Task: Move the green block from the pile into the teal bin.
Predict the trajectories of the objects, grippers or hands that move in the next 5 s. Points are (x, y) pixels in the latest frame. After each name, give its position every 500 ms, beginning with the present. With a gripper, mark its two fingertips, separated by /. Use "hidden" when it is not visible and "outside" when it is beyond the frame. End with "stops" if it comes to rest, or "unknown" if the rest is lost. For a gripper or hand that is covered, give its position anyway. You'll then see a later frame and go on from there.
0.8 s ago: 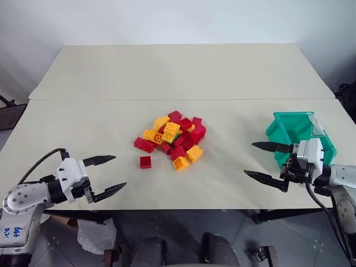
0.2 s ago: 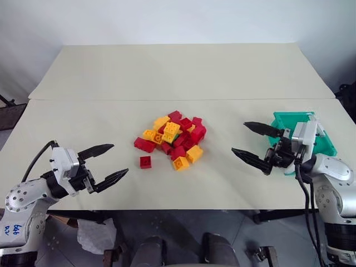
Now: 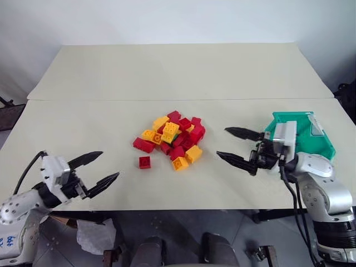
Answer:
green block: (174, 136) (172, 136) hidden (167, 132) (168, 132) (170, 132) (170, 133) (169, 134) (169, 134) (169, 133) (186, 113)
long yellow block: (170, 132) (168, 132) (164, 122) (167, 112) (168, 110) (169, 110) stops
small red block: (185, 123) (182, 123) hidden (180, 107) stops
long red block: (197, 134) (195, 133) hidden hidden hidden (209, 135) hidden hidden hidden hidden (211, 134)
left gripper: (103, 152)/(120, 172) (107, 151)/(124, 171) (113, 149)/(131, 169) (121, 144)/(137, 165) (122, 144)/(138, 165) (121, 146)/(137, 167) (121, 147)/(138, 167) (121, 146)/(138, 166) (122, 146)/(139, 166) (123, 146)/(140, 166) (133, 144)/(150, 165)
right gripper: (224, 129)/(216, 152) (174, 145)/(174, 147) (157, 133)/(157, 135) (170, 129)/(170, 131) (174, 136)/(174, 138) (172, 123)/(166, 139) (171, 122)/(163, 140) (169, 124)/(162, 143) (168, 125)/(160, 143) (169, 125)/(162, 138) (187, 110)/(181, 121)

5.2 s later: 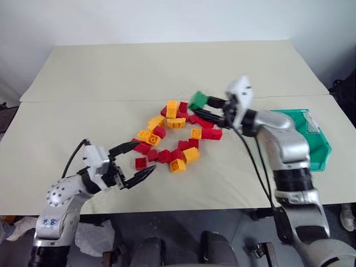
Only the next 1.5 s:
green block: (198, 101) (310, 115) (303, 149) (300, 149)
left gripper: (140, 142)/(156, 165) (173, 140)/(181, 170) (174, 141)/(181, 170) (138, 142)/(150, 167)
right gripper: (199, 99)/(192, 110) (313, 113)/(298, 121) (323, 130)/(298, 139) (275, 125)/(260, 151)

